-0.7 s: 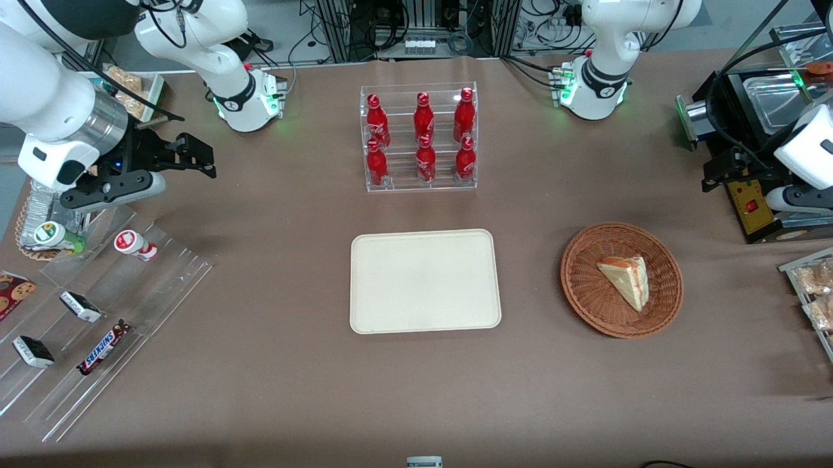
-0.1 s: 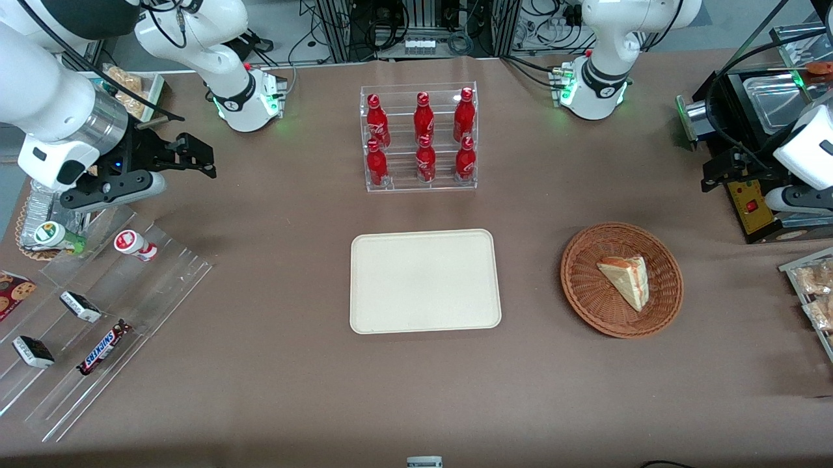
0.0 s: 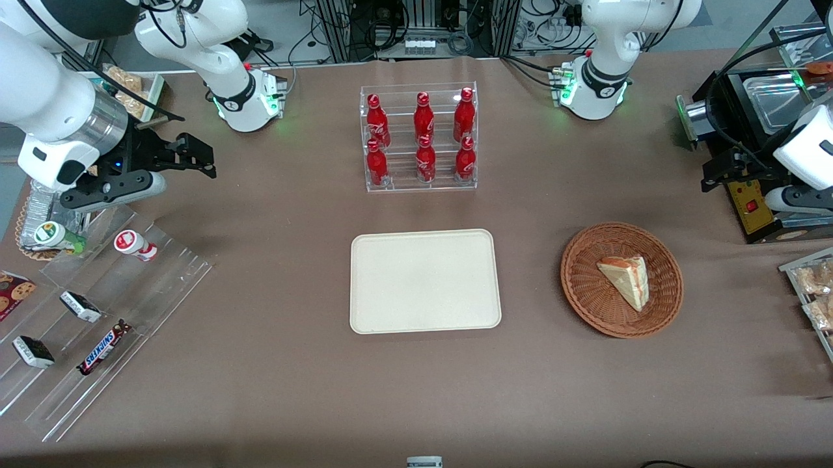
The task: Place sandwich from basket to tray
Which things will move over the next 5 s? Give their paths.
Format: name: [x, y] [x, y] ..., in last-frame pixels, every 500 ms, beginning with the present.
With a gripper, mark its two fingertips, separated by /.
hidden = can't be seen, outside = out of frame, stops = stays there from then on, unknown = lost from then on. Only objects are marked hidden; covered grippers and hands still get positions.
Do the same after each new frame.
triangular sandwich: [627, 279] [627, 279] [627, 279] [627, 279] [626, 280] [602, 284] [520, 292] [438, 291] [418, 290] stops
gripper: [706, 187]/[760, 190] [683, 199]/[732, 202] [643, 242]/[683, 242] [637, 273]/[663, 250] [626, 280]/[638, 262] [616, 274]/[621, 270] [514, 281]/[519, 279] [429, 274]/[434, 273] [415, 278]/[428, 275] [425, 267]/[465, 257] [520, 251]/[564, 243]

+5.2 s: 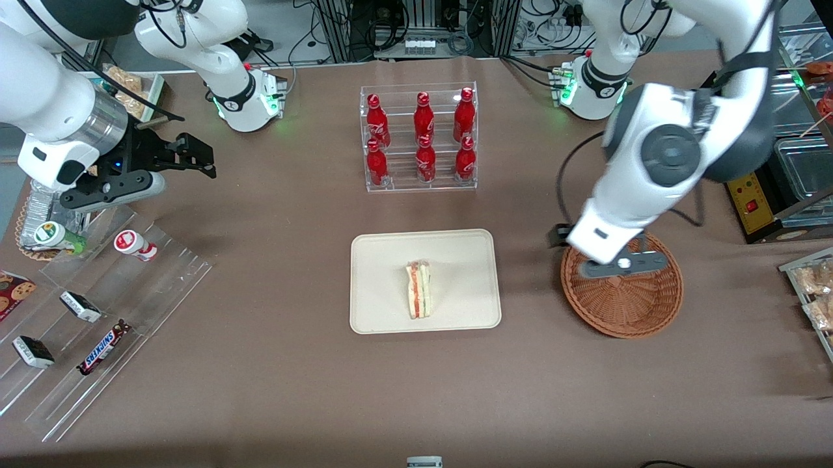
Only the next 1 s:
gripper: [565, 246]/[610, 240] [650, 202]/[701, 203] [689, 189]/[743, 194]

